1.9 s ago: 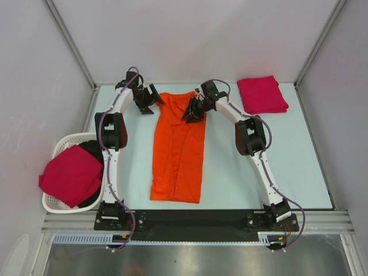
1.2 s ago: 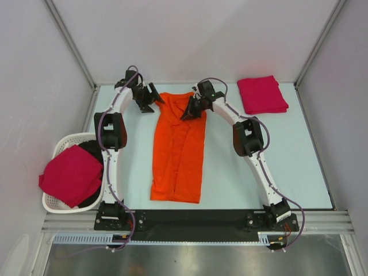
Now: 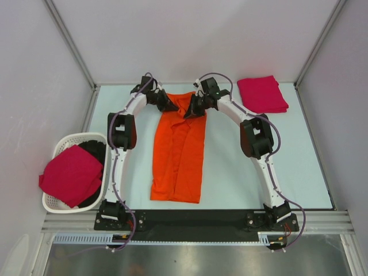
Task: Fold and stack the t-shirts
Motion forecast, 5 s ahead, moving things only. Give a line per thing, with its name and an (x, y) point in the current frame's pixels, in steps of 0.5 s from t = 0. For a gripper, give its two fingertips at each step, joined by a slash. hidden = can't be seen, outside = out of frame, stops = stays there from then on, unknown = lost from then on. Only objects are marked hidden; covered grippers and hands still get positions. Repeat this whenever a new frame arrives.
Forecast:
robot's left gripper: (178, 109)/(178, 109) (178, 111)/(178, 111) (176, 111)/(176, 111) (170, 103)/(177, 95) (170, 99)/(178, 90) (173, 101)/(181, 92) (186, 107)/(194, 99) (184, 107)/(193, 98) (184, 107)/(193, 98) (186, 109)/(186, 109) (176, 112)/(176, 112)
robot's right gripper: (184, 118)/(184, 118) (187, 128)/(187, 128) (181, 126)/(191, 129) (179, 110)/(188, 111) (182, 110)/(191, 110) (187, 112)/(187, 112) (196, 112)/(196, 112) (203, 110)/(203, 110) (205, 114)/(208, 114) (203, 111)/(203, 111) (198, 108)/(198, 108)

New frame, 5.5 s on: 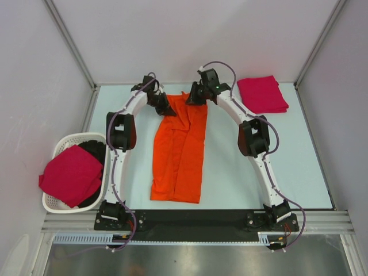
robot's left gripper: (176, 115)/(176, 115) (176, 114)/(176, 114) (175, 111)/(175, 111) (175, 111)/(175, 111) (174, 113)/(174, 113) (174, 113)/(174, 113) (171, 115)/(176, 111) (161, 105)/(172, 97) (164, 107)/(174, 99) (169, 110)/(179, 102) (174, 112)/(174, 112)
robot's right gripper: (187, 104)/(189, 104) (185, 108)/(190, 109) (192, 113)/(196, 114) (191, 114)/(192, 115) (192, 109)/(192, 109) (210, 107)/(213, 108) (189, 98)/(197, 100) (181, 112)/(187, 115) (182, 114)/(187, 117) (182, 113)/(186, 115) (184, 114)/(184, 114)

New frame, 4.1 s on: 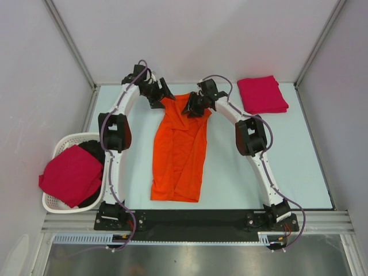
robot's left gripper: (166, 107)/(176, 100) (169, 110)/(179, 103) (174, 112)/(174, 112) (171, 117)/(171, 117) (166, 123)/(166, 123) (165, 120)/(165, 120) (163, 92)/(168, 88) (163, 104)/(170, 98) (163, 110)/(171, 102) (169, 115)/(176, 109) (166, 119)/(171, 116)
robot's right gripper: (182, 114)/(187, 117) (183, 113)/(186, 115) (184, 114)/(184, 114) (191, 110)/(191, 110) (192, 113)/(192, 113) (191, 114)/(191, 114) (190, 116)/(190, 116) (186, 109)/(193, 111) (181, 102)/(188, 104) (181, 110)/(188, 113) (183, 110)/(190, 113)

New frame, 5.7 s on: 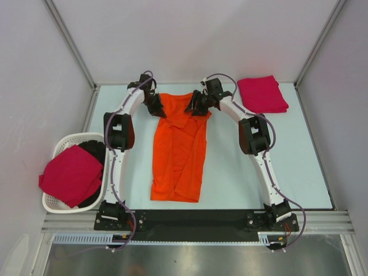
robot's left gripper: (165, 117)/(165, 117) (156, 114)/(159, 112) (157, 109)/(168, 101) (174, 113)/(185, 107) (168, 113)/(179, 106) (162, 110)/(174, 103) (163, 109)/(173, 103) (169, 113)/(169, 113) (168, 114)/(168, 114) stops
robot's right gripper: (185, 112)/(191, 115) (184, 113)/(190, 115) (186, 109)/(192, 112) (192, 96)/(199, 99) (187, 106)/(192, 110) (182, 109)/(187, 113) (179, 115)/(181, 117) (178, 117)/(178, 117) (184, 102)/(184, 102) (187, 109)/(187, 109) (192, 106)/(192, 106)

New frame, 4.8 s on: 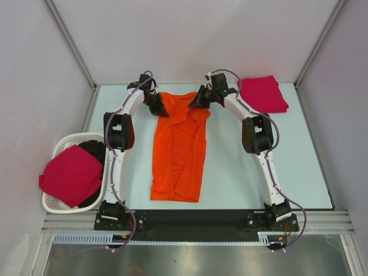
robot's left gripper: (168, 116)/(168, 116) (170, 117)/(170, 117) (171, 111)/(171, 111) (168, 115)/(175, 110) (173, 108)/(187, 101) (179, 124)/(192, 118) (181, 115)/(195, 109) (194, 110)/(194, 110) (191, 113)/(191, 113) (190, 113)/(190, 113) (188, 100)/(194, 92)
robot's right gripper: (189, 107)/(189, 107) (194, 111)/(194, 111) (195, 114)/(195, 114) (194, 107)/(205, 112) (206, 123)/(219, 130) (203, 119)/(214, 125) (202, 112)/(207, 115) (205, 115)/(205, 115) (210, 101)/(210, 101) (213, 102)/(215, 103) (213, 105)/(225, 111)

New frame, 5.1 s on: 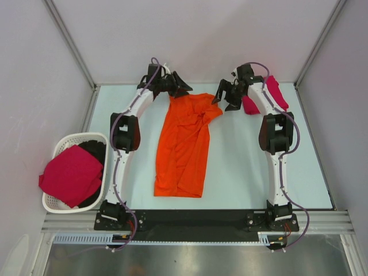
robot's left gripper: (189, 93)/(192, 90) (185, 98)/(185, 98) (182, 102)/(182, 102) (177, 106)/(177, 106) (179, 102)/(185, 94) (186, 109)/(193, 102) (189, 110)/(189, 110) (187, 116)/(187, 116) stops
robot's right gripper: (213, 104)/(225, 110) (207, 104)/(218, 109) (206, 103)/(207, 103) (202, 99)/(206, 102) (212, 102)/(222, 107) (210, 106)/(218, 110) (210, 112)/(210, 112) (214, 105)/(214, 105) (214, 102)/(214, 102) (193, 94)/(203, 99) (202, 103)/(216, 109)

